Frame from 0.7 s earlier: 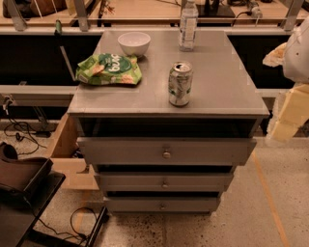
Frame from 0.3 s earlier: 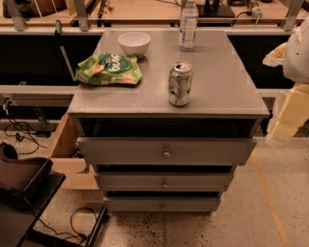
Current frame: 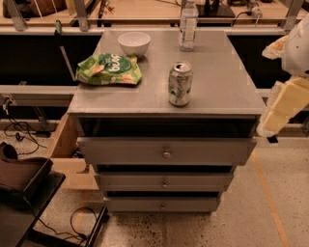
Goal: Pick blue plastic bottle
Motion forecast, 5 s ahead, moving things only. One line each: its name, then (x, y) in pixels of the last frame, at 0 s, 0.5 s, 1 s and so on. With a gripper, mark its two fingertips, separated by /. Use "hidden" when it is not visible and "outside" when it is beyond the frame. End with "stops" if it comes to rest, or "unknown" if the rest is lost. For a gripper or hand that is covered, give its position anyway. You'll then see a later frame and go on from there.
robot gripper: (263, 132)/(264, 54) (242, 83)/(264, 19) (230, 54)/(261, 8) (223, 37)/(255, 9) (217, 29)/(247, 10) (208, 24)/(236, 10) (196, 18)/(221, 8) (190, 19)/(210, 10) (184, 20)/(202, 12) (177, 21)/(195, 13) (171, 20)/(188, 13)

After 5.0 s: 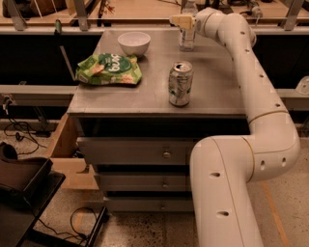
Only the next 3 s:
clear plastic water bottle: (188, 25) (184, 25) (182, 26) (181, 26) (187, 20) (195, 11) (203, 2)
robot gripper: (171, 20)/(188, 13) (174, 18)/(184, 14) (174, 18)/(182, 14) (172, 17)/(181, 14) outside outside outside

